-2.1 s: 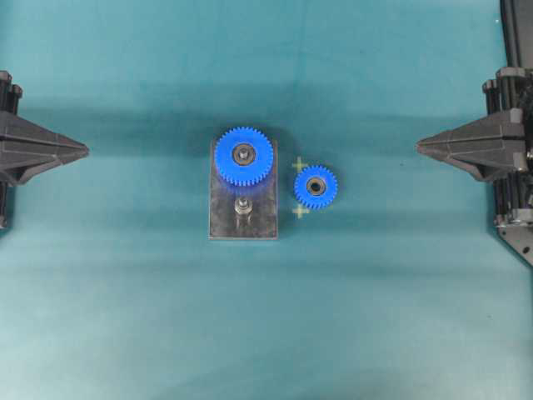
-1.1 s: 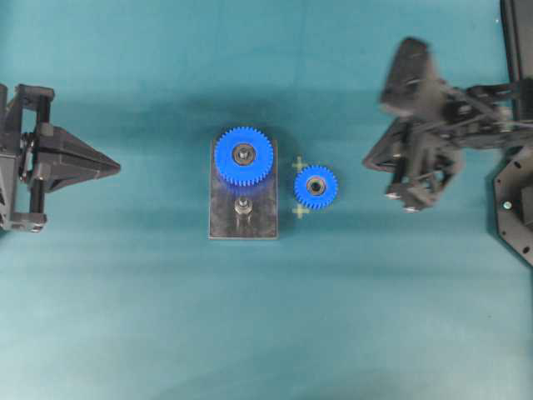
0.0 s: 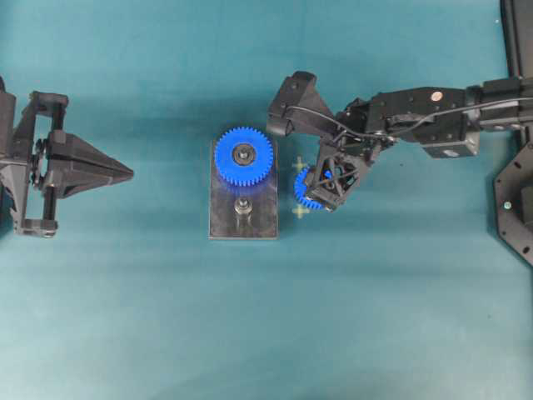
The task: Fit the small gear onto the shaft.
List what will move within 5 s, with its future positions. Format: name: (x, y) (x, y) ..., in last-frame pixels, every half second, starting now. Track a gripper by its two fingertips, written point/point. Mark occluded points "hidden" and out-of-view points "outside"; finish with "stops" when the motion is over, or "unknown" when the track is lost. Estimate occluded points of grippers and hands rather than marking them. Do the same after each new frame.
small blue gear: (316, 187) (316, 186) (309, 184) (269, 191) (246, 198) (242, 199) (242, 201) stops
robot's right gripper: (314, 191)/(331, 156) (315, 188)/(333, 154) (320, 182)/(327, 167) (277, 182)/(285, 166) (253, 195)/(261, 178) (246, 196)/(254, 179) (245, 195)/(252, 178) (243, 198)/(253, 175) (238, 189)/(248, 167) (241, 173)/(241, 172) (239, 181)/(239, 180)

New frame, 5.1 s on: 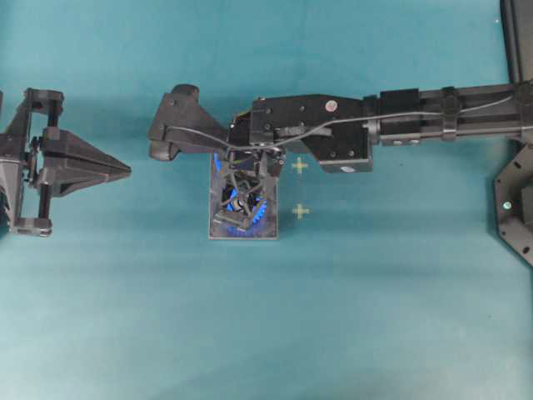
robot's right gripper: (242, 184)/(243, 184) (272, 196)/(273, 196) (241, 172)/(242, 171) (239, 176)/(239, 175) (272, 199)/(273, 198) (241, 171)/(241, 170) (247, 180)/(247, 180) (269, 194)/(269, 193) (241, 182)/(241, 182) (261, 193)/(261, 192) (281, 214)/(281, 213)

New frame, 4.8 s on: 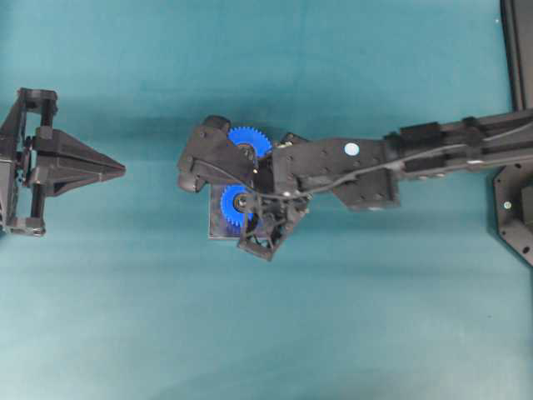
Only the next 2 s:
robot's right gripper: (274, 210)/(274, 209) (307, 202)/(307, 202) (327, 199)/(327, 198) (314, 188)/(315, 186) (312, 204)/(325, 166)

